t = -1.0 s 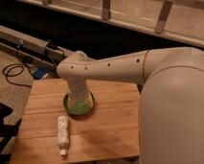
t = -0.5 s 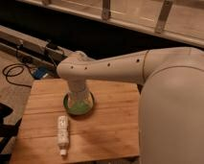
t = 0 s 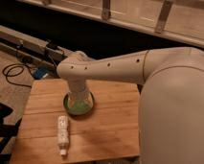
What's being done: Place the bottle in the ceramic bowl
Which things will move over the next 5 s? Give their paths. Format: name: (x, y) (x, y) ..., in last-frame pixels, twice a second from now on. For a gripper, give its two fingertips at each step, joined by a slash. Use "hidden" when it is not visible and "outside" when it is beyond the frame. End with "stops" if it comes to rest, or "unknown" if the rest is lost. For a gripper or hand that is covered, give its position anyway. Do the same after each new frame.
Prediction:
robot's right gripper: (72, 108)/(92, 106) (72, 108)/(92, 106) (72, 108)/(92, 105) (71, 107)/(91, 106) (71, 107)/(91, 106) (69, 106)/(89, 104) (55, 106)/(74, 100) (53, 114)/(72, 108) (58, 126)/(78, 118) (58, 126)/(78, 119) (58, 129)/(77, 123)

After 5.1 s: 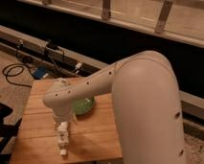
white plastic bottle: (63, 135) (62, 135) (62, 135) (63, 134) (65, 127) (66, 113) (74, 102) (76, 100) (78, 98) stops
robot's right gripper: (57, 130)/(76, 123) (53, 132)/(72, 126) (51, 137)/(70, 131) (59, 135)/(67, 133) (65, 127)/(67, 127) (67, 111)/(68, 110) (75, 102)/(76, 102) (80, 102)/(82, 102) (78, 100)/(80, 99) (73, 101)/(85, 98) (69, 102)/(88, 96)

